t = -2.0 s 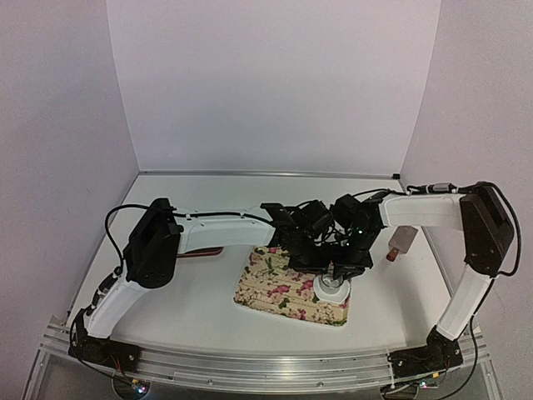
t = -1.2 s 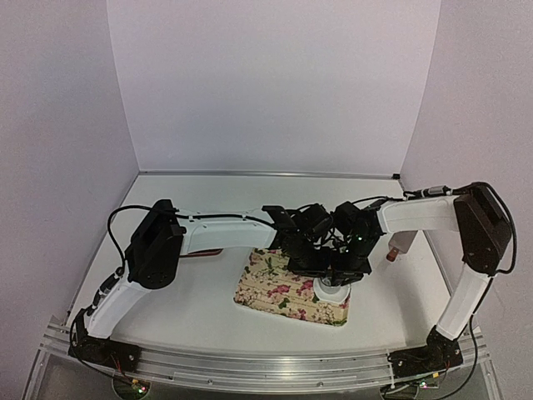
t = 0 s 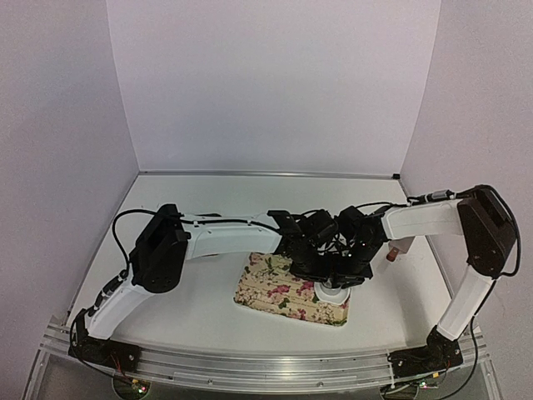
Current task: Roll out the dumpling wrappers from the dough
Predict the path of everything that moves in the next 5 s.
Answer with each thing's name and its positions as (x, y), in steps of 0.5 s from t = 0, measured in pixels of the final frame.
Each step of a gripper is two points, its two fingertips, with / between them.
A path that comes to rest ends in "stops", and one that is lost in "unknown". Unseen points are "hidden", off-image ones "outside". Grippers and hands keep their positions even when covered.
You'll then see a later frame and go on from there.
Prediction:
left gripper: (322, 281)/(328, 277) (321, 276)/(327, 272) (320, 270)/(326, 267) (299, 268)/(305, 265) (258, 266)/(265, 263) (250, 265)/(258, 263) (251, 267)/(258, 265) (251, 270)/(258, 269) (253, 272)/(259, 270) (254, 275)/(260, 273) (256, 278)/(261, 277)
right gripper: (331, 288)/(341, 288) (336, 277)/(351, 279) (340, 267)/(360, 270) (336, 268)/(359, 270) (328, 277)/(352, 273) (323, 282)/(350, 278) (321, 286)/(349, 281) (324, 285)/(348, 281) (325, 285)/(347, 282) stops

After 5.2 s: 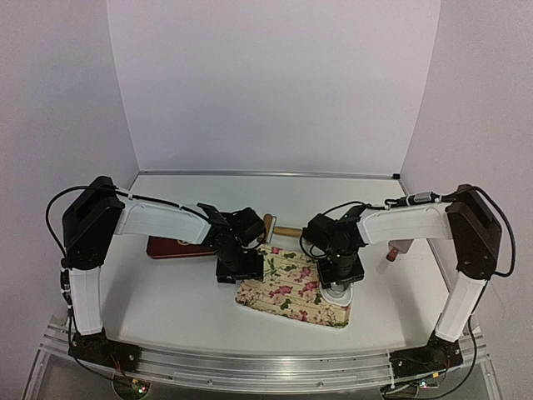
floral tray: (296, 285) (296, 285) (283, 287) (275, 288) (271, 288) stops
flat white dough: (336, 291) (336, 291) (323, 292) (315, 292) (311, 292) (311, 292) (311, 292) (310, 292) stops
metal ring cutter: (337, 287) (336, 287) (323, 287) (315, 288) (311, 288) stops
left gripper: (257, 279)/(262, 277) (257, 279)/(262, 277) (259, 267)/(266, 264) (265, 272)/(272, 270) (275, 287)/(282, 284) (287, 299)/(295, 293) (296, 305)/(303, 299) (296, 304)/(301, 301) (277, 307)/(283, 302) (275, 308)/(281, 301) (287, 310)/(293, 302)
right gripper: (326, 288)/(347, 286) (324, 290)/(346, 288) (311, 288)/(333, 287) (303, 289)/(325, 287) (299, 290)/(321, 288) stops

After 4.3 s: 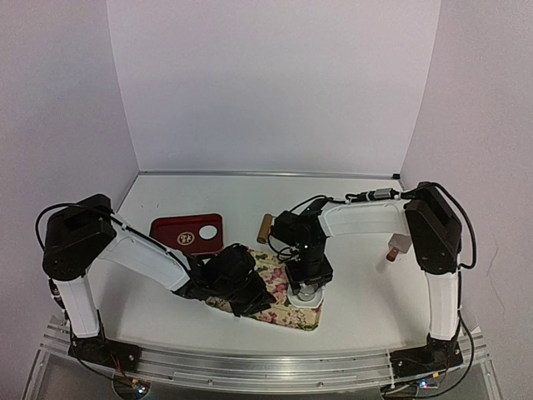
flat white dough: (306, 292) (306, 292) (306, 292) (306, 292) (307, 292) (307, 292) (303, 291) (299, 290) (294, 289) stops
metal ring cutter: (306, 290) (307, 290) (307, 289) (307, 289) (307, 289) (307, 289) (306, 288) (302, 284) (299, 279) (312, 269) (338, 265)
left gripper: (270, 308)/(277, 301) (282, 309)/(288, 301) (294, 311)/(300, 302) (299, 309)/(304, 300) (296, 305)/(300, 296) (295, 304)/(298, 298) (280, 302)/(283, 298) (271, 293)/(274, 289) (261, 284)/(266, 280) (272, 279)/(276, 275) (287, 275)/(292, 272)
right gripper: (295, 292)/(317, 288) (295, 291)/(318, 288) (295, 290)/(318, 287) (296, 290)/(318, 287) (296, 290)/(318, 287) (296, 291)/(318, 287) (294, 289)/(317, 287) (291, 284)/(314, 281) (288, 279)/(311, 276) (301, 268)/(324, 265) (327, 265)/(350, 262)

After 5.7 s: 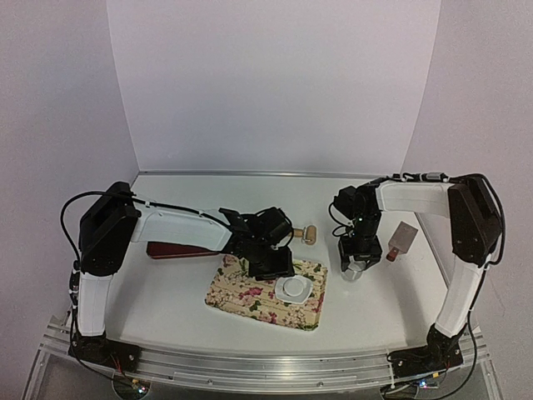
left gripper: (290, 277)/(295, 274) (286, 277)/(291, 276) (284, 278)/(289, 276) (284, 278)/(289, 277) (284, 278)/(289, 277) (282, 279)/(287, 278) (280, 281)/(284, 279) (280, 281)/(285, 278) (277, 276)/(282, 273) (274, 273)/(279, 269) (276, 276)/(281, 273)
right gripper: (343, 270)/(366, 267) (342, 277)/(364, 274) (339, 263)/(365, 262) (330, 267)/(353, 267) (317, 282)/(331, 282) (309, 286)/(321, 287) (303, 284)/(318, 285) (299, 285)/(314, 286) (296, 278)/(309, 280) (294, 273)/(303, 274) (296, 276)/(308, 278)

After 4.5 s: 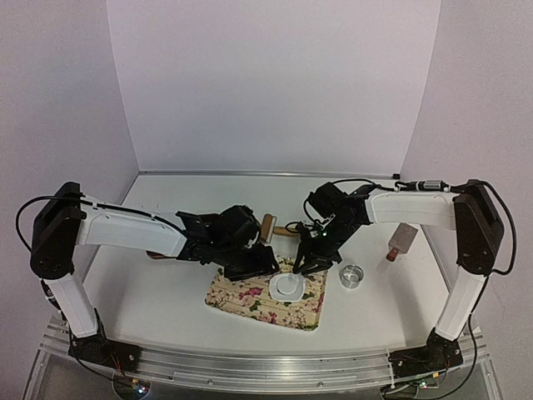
left gripper: (274, 273)/(279, 269) (276, 276)/(281, 273) (278, 279)/(283, 277) (279, 281)/(284, 279) (277, 279)/(282, 277) (277, 278)/(282, 276) (276, 280)/(281, 277) (274, 281)/(279, 278) (275, 277)/(280, 275) stops
right gripper: (294, 273)/(303, 274) (296, 276)/(308, 278) (298, 279)/(312, 281) (299, 281)/(315, 284) (296, 281)/(314, 284) (295, 281)/(313, 284) (288, 278)/(303, 281) (283, 279)/(295, 282) (281, 280)/(294, 283) (281, 280)/(293, 283) (283, 268)/(299, 271)

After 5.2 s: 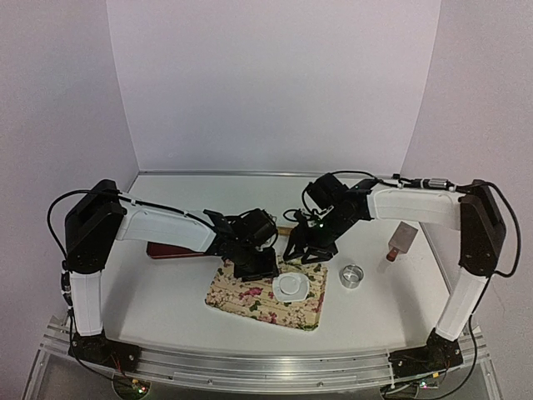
left gripper: (273, 277)/(279, 275) (276, 281)/(281, 280) (277, 282)/(282, 281) (277, 283)/(282, 281) (275, 284)/(280, 282) (276, 282)/(281, 279) (284, 269)/(290, 267) (311, 256)/(318, 253) (327, 262)/(334, 260) (306, 245)/(314, 242) (288, 242)/(296, 239)
right gripper: (284, 260)/(302, 262) (329, 255)/(349, 259) (336, 260)/(356, 262) (342, 266)/(362, 268) (351, 274)/(368, 275) (352, 275)/(369, 275) (349, 264)/(369, 264) (356, 243)/(377, 246) (361, 243)/(384, 247) (346, 263)/(372, 262) (339, 270)/(366, 267)

